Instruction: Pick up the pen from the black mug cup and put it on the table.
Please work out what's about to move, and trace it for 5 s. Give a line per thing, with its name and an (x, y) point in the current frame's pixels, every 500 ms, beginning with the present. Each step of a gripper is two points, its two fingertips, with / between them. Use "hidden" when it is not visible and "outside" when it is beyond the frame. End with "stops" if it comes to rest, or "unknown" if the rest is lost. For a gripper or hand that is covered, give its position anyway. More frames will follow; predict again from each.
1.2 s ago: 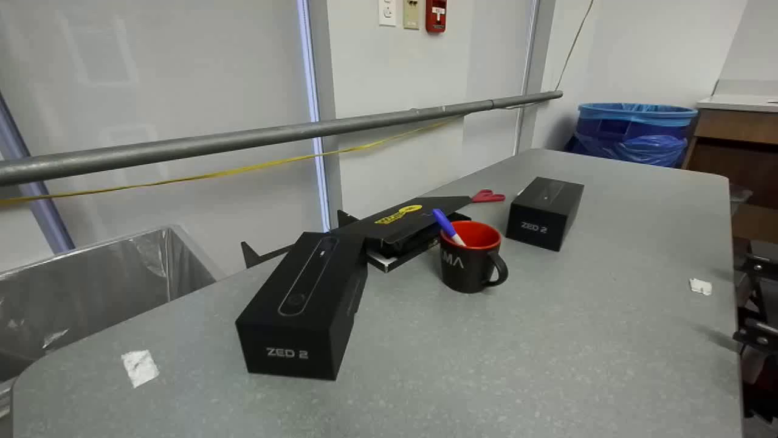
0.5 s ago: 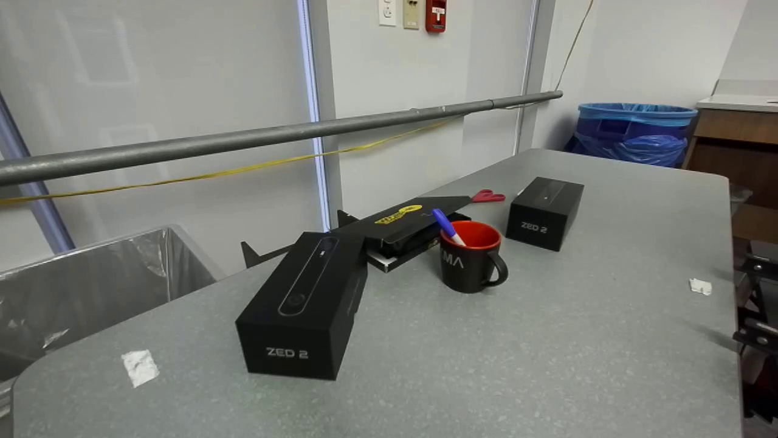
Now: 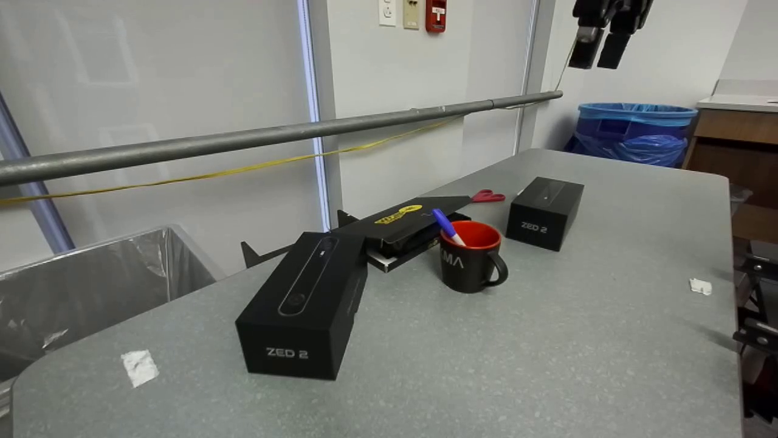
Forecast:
pen with blue cap: (461, 241) (461, 241) (461, 241) (461, 241) (461, 241) (461, 241) (461, 241) (461, 241) (460, 240) (468, 208) (539, 194)
gripper: (606, 64)/(580, 64) (608, 59)/(583, 60) (536, 139)/(512, 148) (473, 164)/(446, 175) (470, 168)/(444, 179) (471, 196)/(450, 216) (458, 201)/(440, 225) (443, 213)/(432, 227) (435, 216)/(432, 220) (428, 175)/(424, 177) (508, 155)/(505, 158)

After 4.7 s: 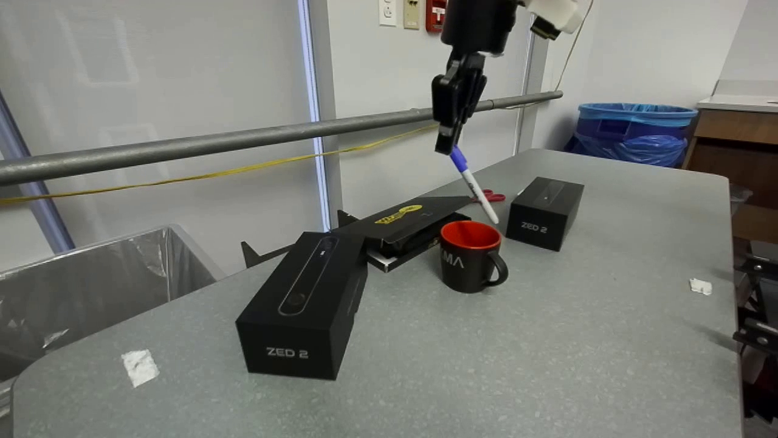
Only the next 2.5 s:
pen with blue cap: (474, 184) (572, 208) (565, 244) (538, 255) (534, 257) (531, 259)
gripper: (448, 148)/(444, 150) (544, 178)/(541, 181) (533, 224)/(529, 226) (506, 230)/(501, 233) (503, 217)/(483, 228) (502, 208)/(474, 223)

